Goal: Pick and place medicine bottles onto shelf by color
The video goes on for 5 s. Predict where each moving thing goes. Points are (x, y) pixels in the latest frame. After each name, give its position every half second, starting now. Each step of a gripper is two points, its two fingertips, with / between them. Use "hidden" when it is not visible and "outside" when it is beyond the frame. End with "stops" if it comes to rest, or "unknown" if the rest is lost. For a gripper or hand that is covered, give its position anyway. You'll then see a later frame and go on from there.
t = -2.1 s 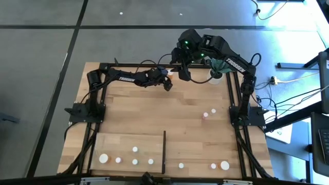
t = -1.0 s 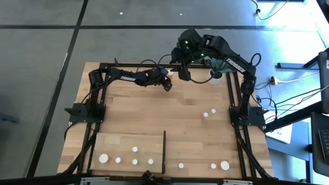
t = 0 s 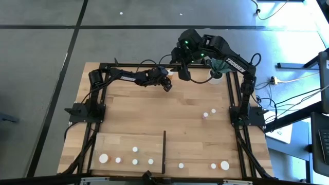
small white-capped bottle: hidden hidden hidden hidden hidden (145, 113) (145, 121) (145, 131) (145, 141) (147, 146) (149, 149)
robot's left gripper: (166, 78)/(168, 80) (168, 81)/(169, 84) (167, 85)/(169, 88) (157, 82)/(159, 85) (148, 89)/(150, 92) (149, 109)/(149, 112) (150, 128)/(149, 132) (150, 140)/(149, 144) (150, 143)/(148, 147) (152, 147)/(151, 151) (153, 149)/(152, 153)
robot's right gripper: (171, 71)/(170, 64) (170, 71)/(170, 64) (170, 70)/(170, 63) (170, 70)/(169, 63) (170, 77)/(169, 70) (173, 92)/(169, 86) (173, 94)/(169, 87) (173, 94)/(169, 87) (171, 93)/(167, 86) stops

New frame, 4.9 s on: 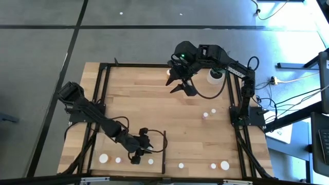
robot's left gripper: (153, 149)/(152, 153) (153, 149)/(152, 153) (153, 150)/(152, 154) (153, 150)/(152, 154) (153, 150)/(152, 154) (154, 150)/(153, 154) (154, 149)/(153, 154) (155, 147)/(152, 155) (155, 146)/(152, 156) (150, 127)/(148, 138) (139, 101)/(142, 110)

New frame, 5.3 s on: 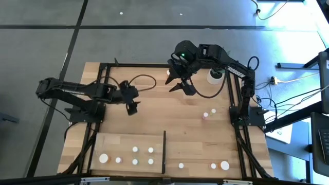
orange bottle with white cap: (170, 74) (170, 74) (170, 74) (170, 74) (170, 74) (170, 74) (169, 75) (166, 76) (164, 77) (164, 77) (162, 79)
robot's left gripper: (138, 93)/(141, 101) (145, 82)/(147, 90) (147, 83)/(149, 92) (145, 85)/(146, 93) stops
robot's right gripper: (170, 91)/(166, 84) (177, 72)/(176, 65) (177, 77)/(176, 71) (177, 72)/(179, 67) (177, 76)/(180, 72) (175, 72)/(177, 68) (173, 72)/(176, 68) (169, 74)/(172, 70) (170, 72)/(173, 68) (169, 73)/(171, 69) (166, 77)/(168, 73)

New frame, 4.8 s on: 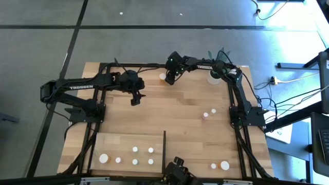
robot's left gripper: (145, 87)/(146, 95) (145, 87)/(146, 96) (145, 87)/(146, 96) (151, 83)/(151, 92) (155, 81)/(156, 89) (154, 81)/(157, 89) (154, 81)/(157, 89) (154, 81)/(157, 89) (154, 81)/(157, 90) (153, 78)/(159, 89) (154, 79)/(160, 90)
robot's right gripper: (167, 77)/(169, 73) (165, 80)/(166, 75) (167, 81)/(168, 76) (173, 79)/(174, 74) (181, 76)/(182, 71) (181, 77)/(182, 72) (179, 82)/(179, 77) stops

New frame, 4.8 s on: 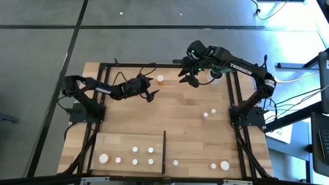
robot's left gripper: (153, 79)/(159, 90) (154, 79)/(160, 88) (155, 76)/(161, 85) (156, 76)/(162, 85) (156, 75)/(163, 84) (158, 75)/(165, 83) (159, 75)/(166, 82) (160, 76)/(165, 81) (160, 77)/(164, 81) (161, 77)/(164, 81) (155, 78)/(159, 82)

